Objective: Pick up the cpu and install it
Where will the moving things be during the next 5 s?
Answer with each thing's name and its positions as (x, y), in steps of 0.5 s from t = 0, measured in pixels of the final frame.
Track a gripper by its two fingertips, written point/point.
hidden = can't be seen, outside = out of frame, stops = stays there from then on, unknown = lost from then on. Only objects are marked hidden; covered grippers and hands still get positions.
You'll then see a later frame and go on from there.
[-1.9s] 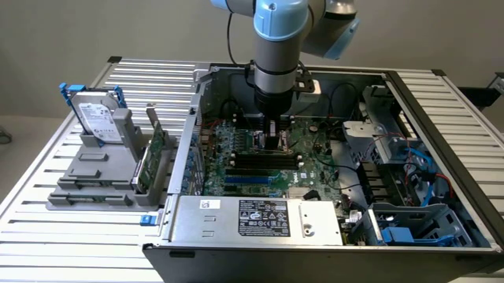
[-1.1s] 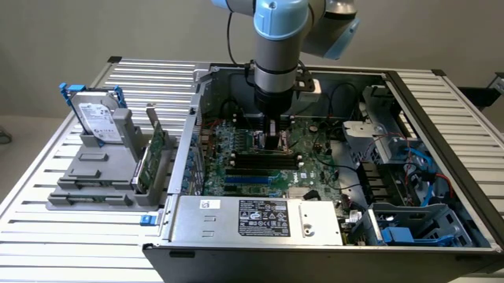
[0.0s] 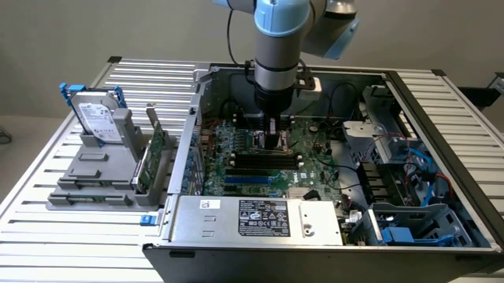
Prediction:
gripper: (269, 148)/(268, 131) (269, 147)/(268, 130) (269, 145)/(268, 129) (269, 141)/(269, 132) (269, 136)/(269, 133) (270, 132)/(270, 132) (272, 129)/(272, 129) (277, 128)/(277, 127) (284, 125)/(284, 125) (288, 122)/(288, 122) (292, 118)/(292, 117)

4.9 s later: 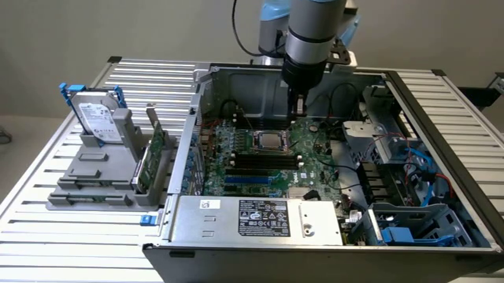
metal CPU socket load plate: (293, 135) (293, 135) (293, 135) (293, 135) (293, 135) (293, 135) (293, 135) (290, 134) (287, 133) (285, 132) (277, 135)
gripper: (291, 118)/(291, 118) (297, 117)/(297, 117) (306, 118)/(306, 118) (316, 118)/(316, 118) (316, 121)/(316, 121) (315, 125)/(315, 124) (312, 126)/(312, 126) (307, 126)/(307, 125) (302, 125)/(302, 125) (298, 125)/(298, 125) (294, 124)/(294, 124)

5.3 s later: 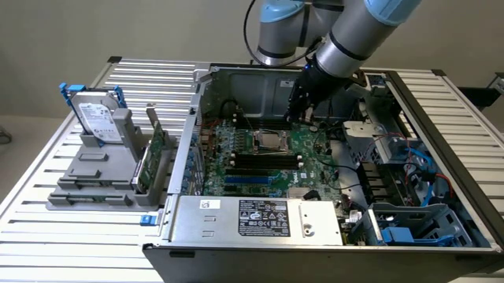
gripper: (290, 124)/(290, 124) (265, 127)/(265, 126) (256, 128)/(256, 128) (257, 130)/(257, 130) (257, 133)/(257, 132) (256, 135)/(256, 135) stops

